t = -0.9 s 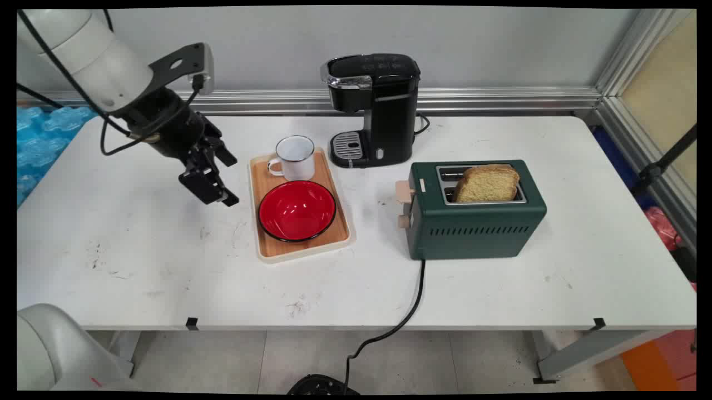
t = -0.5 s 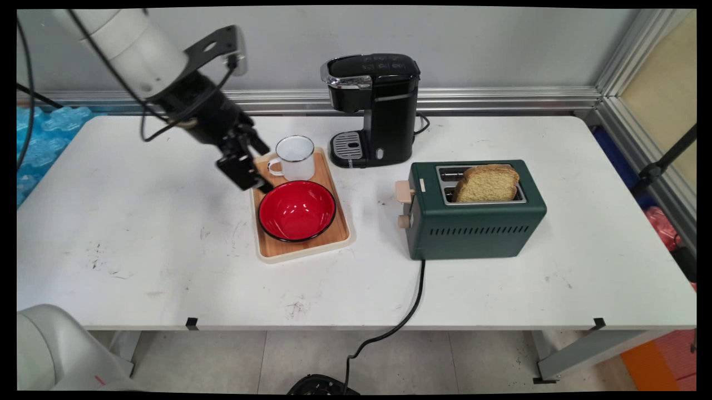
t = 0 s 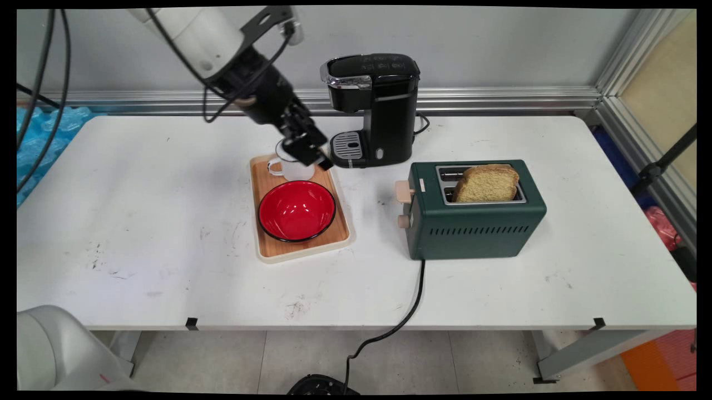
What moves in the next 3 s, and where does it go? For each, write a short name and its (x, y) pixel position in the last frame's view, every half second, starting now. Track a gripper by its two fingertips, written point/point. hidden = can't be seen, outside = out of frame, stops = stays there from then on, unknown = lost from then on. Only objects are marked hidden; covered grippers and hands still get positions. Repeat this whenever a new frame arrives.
beige toaster lever: (404, 191) (404, 191) (404, 191) (404, 192) (403, 197) (403, 203) (403, 207)
robot gripper: (328, 167)/(325, 142) (366, 156)/(365, 151) (392, 167)/(391, 163) (404, 181)/(403, 176) (404, 189)/(403, 184) (405, 197)/(404, 193) (405, 202)/(404, 198)

